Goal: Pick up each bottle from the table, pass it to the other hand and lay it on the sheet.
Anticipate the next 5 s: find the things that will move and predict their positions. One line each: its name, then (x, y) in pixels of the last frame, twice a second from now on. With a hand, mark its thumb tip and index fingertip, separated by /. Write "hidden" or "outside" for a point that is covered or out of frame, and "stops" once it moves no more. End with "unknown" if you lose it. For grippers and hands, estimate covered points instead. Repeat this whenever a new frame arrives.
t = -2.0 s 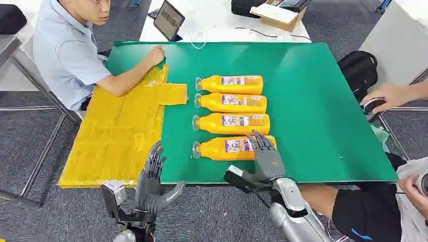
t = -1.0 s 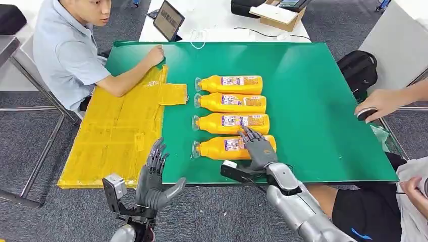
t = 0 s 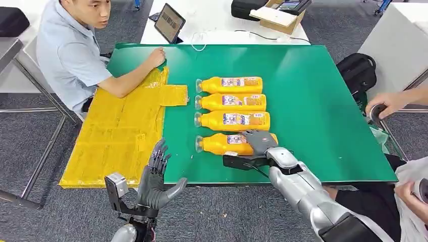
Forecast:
orange detergent bottle: (238, 144) (221, 147) (213, 141) (196, 146) (175, 154) (158, 161) (152, 161) (152, 162) (151, 158) (141, 146) (131, 134)
left robot hand: (185, 179)/(163, 140) (173, 172)/(144, 140) (182, 180)/(156, 143) (185, 180)/(161, 142) (185, 177)/(162, 138) (184, 174)/(163, 136) (178, 170)/(167, 141) (177, 170)/(171, 144) (173, 165)/(168, 140) (159, 152)/(151, 129) (144, 139)/(134, 119)
right robot hand: (239, 156)/(241, 133) (232, 164)/(231, 139) (219, 163)/(226, 133) (204, 168)/(209, 136) (188, 174)/(187, 142) (174, 180)/(169, 147) (169, 184)/(165, 147) (169, 190)/(166, 147) (175, 195)/(173, 147) (187, 201)/(189, 147) (199, 207)/(204, 147)
human hand (helper in pale shirt) on the left: (159, 49)/(164, 52) (159, 48)/(163, 52) (158, 48)/(163, 51) (153, 40)/(158, 43) (146, 31)/(153, 32) (131, 21)/(139, 22) (102, 16)/(109, 15) (100, 16)/(107, 13) (101, 15)/(104, 9) (101, 14)/(101, 6) (102, 12)/(99, 3)
human hand (operator's, bare wrist) on the right: (380, 118)/(367, 114) (393, 104)/(379, 110) (411, 135)/(391, 140) (417, 154)/(398, 158) (419, 167)/(403, 171) (419, 177)/(406, 181) (414, 172)/(401, 174) (417, 151)/(408, 146) (425, 126)/(420, 121) (425, 125)/(417, 122) (424, 125)/(415, 122)
human hand (operator's, red bracelet) on the right: (412, 182)/(396, 190) (417, 184)/(401, 190) (423, 182)/(407, 189) (425, 185)/(408, 191) (425, 189)/(409, 192) (426, 192)/(409, 194) (426, 194)/(411, 196) (424, 203)/(403, 204) (407, 206)/(378, 207) (375, 190)/(351, 194) (343, 174)/(325, 181)

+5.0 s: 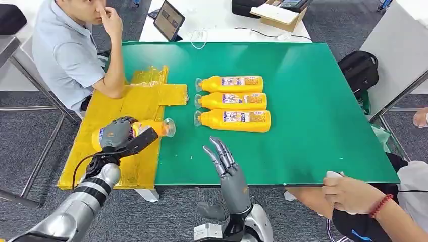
orange detergent bottle: (131, 134) (136, 137) (138, 138) (138, 137) (137, 135) (136, 133) (133, 95) (132, 72) stops
orange detergent bottle: (234, 120) (234, 120) (236, 122) (237, 128) (237, 138) (237, 148) (235, 145) (232, 144) (226, 144) (220, 144) (206, 147)
left robot hand: (144, 139)/(134, 119) (160, 145)/(153, 117) (166, 135)/(152, 102) (159, 129)/(132, 94) (149, 134)/(110, 97) (138, 138)/(88, 100) (148, 139)/(102, 99) (154, 142)/(114, 102) (158, 147)/(122, 111) (161, 153)/(129, 120) (168, 158)/(140, 125)
right robot hand: (199, 207)/(204, 147) (201, 207)/(205, 148) (202, 208)/(207, 151) (213, 200)/(217, 149) (230, 185)/(231, 142) (247, 170)/(245, 136) (244, 163)/(248, 129) (241, 160)/(247, 127) (237, 163)/(241, 133) (232, 166)/(236, 139) (221, 171)/(224, 142)
human hand (helper in pale shirt) on the left: (102, 12)/(99, 3) (157, 42)/(161, 42) (197, 92)/(201, 99) (197, 119)/(199, 128) (175, 122)/(180, 133) (154, 125)/(160, 137) (123, 74)/(127, 81) (103, 51)/(106, 55) (100, 69)/(103, 74) (97, 87)/(100, 92) (95, 94)/(98, 100)
human hand (operator's, bare wrist) on the right: (424, 125)/(415, 122) (420, 126)/(410, 123) (414, 122)/(406, 123) (400, 118)/(392, 120) (379, 117)/(371, 113) (359, 116)/(349, 107) (354, 122)/(344, 114) (357, 123)/(347, 118) (372, 118)/(359, 119) (387, 114)/(372, 119) (397, 126)/(380, 133)
human hand (operator's, red bracelet) on the right: (343, 174)/(325, 181) (376, 162)/(351, 164) (409, 167)/(389, 171) outside outside outside outside outside outside (423, 196)/(407, 203) outside

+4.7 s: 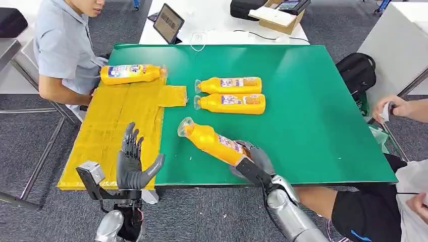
orange detergent bottle: (217, 144) (198, 149) (179, 153) (162, 155) (152, 144) (142, 133) (137, 124) (139, 116) (147, 121) (156, 129) (165, 137)
left robot hand: (163, 155)/(132, 123) (171, 160)/(145, 126) (179, 164)/(157, 128) (184, 165)/(165, 129) (173, 150)/(153, 123) (162, 136)/(142, 117) (154, 126)/(136, 110) (152, 122)/(138, 101) (157, 118)/(141, 92) (164, 115)/(144, 82) (171, 111)/(147, 73)
right robot hand: (231, 168)/(234, 141) (215, 172)/(217, 143) (199, 177)/(200, 144) (186, 182)/(186, 146) (181, 188)/(184, 146) (177, 195)/(182, 147) (181, 198)/(190, 144) (199, 198)/(212, 135) (202, 199)/(215, 135) (203, 199)/(215, 138) (203, 200)/(214, 141)
human hand (helper in pale shirt) on the left: (96, 94)/(99, 100) (95, 94)/(98, 100) (94, 94)/(96, 100) (94, 94)/(95, 100) outside outside outside outside outside outside (116, 57)/(118, 66)
human hand (operator's, bare wrist) on the right: (393, 112)/(377, 120) (399, 136)/(382, 141) (405, 160)/(386, 163) (410, 175)/(391, 176) (412, 156)/(396, 156) (415, 137)/(400, 136) (414, 124)/(401, 124) (411, 121)/(397, 125) (411, 121)/(395, 124) (412, 122)/(393, 122) (414, 123)/(392, 120)
human hand (operator's, red bracelet) on the right: (423, 196)/(407, 203) outside outside outside outside outside (391, 191)/(369, 197) (346, 178)/(329, 182) (360, 179)/(344, 183) (390, 184)/(374, 189) (419, 189)/(403, 195)

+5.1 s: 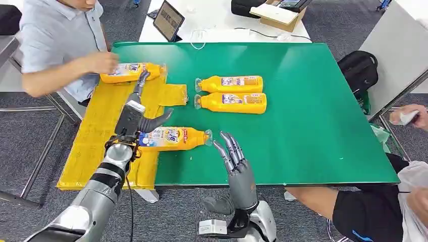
orange detergent bottle: (167, 139) (161, 137) (158, 136) (158, 136) (147, 116) (142, 103) (139, 93) (137, 86) stops
orange detergent bottle: (232, 103) (232, 103) (238, 122) (243, 137) (244, 138) (243, 138) (243, 137) (241, 137) (229, 130) (204, 129) (151, 154)
left robot hand: (172, 110)/(147, 71) (139, 128)/(90, 97) (122, 143)/(58, 115) (134, 147)/(79, 116) (141, 148)/(91, 115) (145, 147)/(99, 112) (150, 145)/(106, 110) (154, 145)/(113, 109) (165, 161)/(131, 122) (176, 175)/(150, 132) (180, 166)/(156, 120)
right robot hand: (203, 201)/(214, 142) (221, 186)/(234, 139) (243, 166)/(256, 129) (258, 155)/(269, 120) (260, 153)/(271, 122) (259, 152)/(267, 124) (258, 151)/(262, 125) (257, 150)/(257, 126) (241, 152)/(247, 124) (216, 158)/(226, 125) (178, 179)/(178, 141)
human hand (helper in pale shirt) on the left: (116, 57)/(118, 66) (177, 80)/(177, 90) (222, 114)/(215, 127) (216, 124)/(216, 137) (172, 112)/(175, 123) (160, 107)/(162, 116) (157, 105)/(159, 112) (155, 103)/(157, 108) stops
human hand (operator's, bare wrist) on the right: (414, 123)/(392, 120) (390, 110)/(373, 103) (364, 101)/(352, 92) (351, 114)/(338, 105) (340, 125)/(327, 118) (339, 130)/(327, 123) (341, 134)/(329, 127) (353, 132)/(340, 129) (387, 141)/(374, 144) (411, 163)/(399, 168) (418, 193)/(401, 190)

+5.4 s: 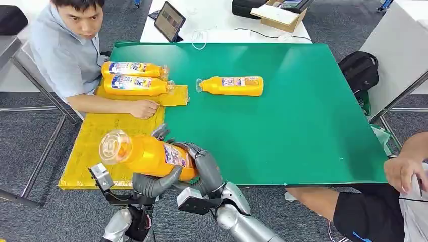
orange detergent bottle: (152, 156) (156, 158) (154, 142) (152, 134) (150, 126) (150, 133) (150, 139) (150, 142) (150, 142) (140, 133) (128, 112)
orange detergent bottle: (231, 85) (231, 85) (231, 85) (231, 85) (231, 85) (231, 85) (231, 85) (235, 102) (241, 130) (236, 149) (235, 143)
left robot hand: (179, 167)/(164, 125) (179, 170)/(167, 140) (173, 155)/(165, 137) (166, 146)/(159, 125) (158, 136)/(154, 112) (169, 142)/(163, 113) (179, 147)/(173, 114) (169, 137)/(149, 104) (144, 120)/(102, 91) (127, 148)/(76, 125) (134, 149)/(83, 123)
right robot hand: (175, 183)/(169, 142) (173, 188)/(167, 140) (154, 206)/(166, 146) (175, 200)/(187, 134) (195, 195)/(209, 122) (195, 193)/(207, 126) (195, 192)/(205, 129) (190, 190)/(205, 134) (187, 186)/(211, 140) (242, 173)/(253, 135) (256, 156)/(262, 120)
human hand (helper in pale shirt) on the left: (157, 102)/(159, 108) (157, 102)/(159, 108) (155, 103)/(157, 108) (151, 96)/(153, 102) (146, 90)/(150, 95) (148, 85)/(150, 91) (149, 81)/(150, 87) (175, 98)/(174, 107) (214, 128)/(211, 141) (188, 126)/(190, 139) (160, 105)/(164, 116)
human hand (operator's, bare wrist) on the right: (424, 188)/(405, 190) (425, 160)/(411, 158) (421, 144)/(405, 141) (417, 141)/(402, 140) (413, 138)/(400, 139) (416, 138)/(403, 137) (419, 137)/(406, 135) (411, 123)/(397, 118) (394, 103)/(379, 94) (366, 111)/(351, 103) (351, 127)/(336, 120)
human hand (operator's, red bracelet) on the right: outside outside (421, 233)/(402, 230) (384, 212)/(365, 212) (346, 191)/(328, 194) (370, 188)/(353, 195) (394, 186)/(377, 196) outside outside outside outside

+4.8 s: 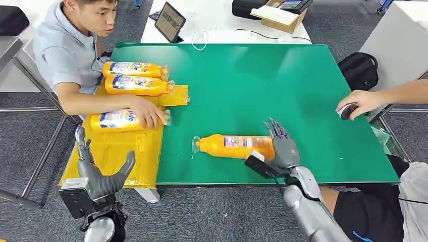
orange detergent bottle: (128, 120) (127, 100) stops
orange detergent bottle: (235, 146) (235, 138) (234, 139) (234, 137) (226, 134) (211, 131) (197, 128) (155, 158) (151, 160) (150, 145) (149, 129)
left robot hand: (132, 152)/(80, 126) (138, 143)/(88, 117) (144, 141)/(96, 113) (144, 142)/(99, 114) (151, 151)/(111, 120) (163, 163)/(131, 128) (174, 176)/(150, 137) (175, 166)/(152, 124) (170, 169)/(165, 139) (165, 155)/(155, 127) (160, 142)/(145, 115)
right robot hand: (258, 162)/(265, 123) (253, 147)/(258, 114) (246, 151)/(245, 123) (248, 148)/(248, 123) (239, 149)/(244, 124) (223, 154)/(233, 126) (207, 159)/(221, 128) (175, 187)/(179, 151) (171, 188)/(167, 148) (173, 195)/(177, 139) (176, 201)/(187, 130)
human hand (helper in pale shirt) on the left: (163, 112)/(167, 123) (156, 94)/(159, 105) (86, 71)/(91, 77) (87, 83)/(90, 90) (91, 92)/(93, 99) (91, 95)/(92, 102) (90, 98)/(92, 104) stops
human hand (operator's, bare wrist) on the right: (351, 118)/(337, 110) (350, 141)/(334, 136) (340, 140)/(327, 132) (342, 143)/(330, 135) (362, 150)/(347, 145) (391, 159)/(374, 159) (421, 168)/(401, 173) (423, 188)/(411, 193) (426, 183)/(411, 187) (423, 169)/(409, 170) (421, 155)/(407, 154)

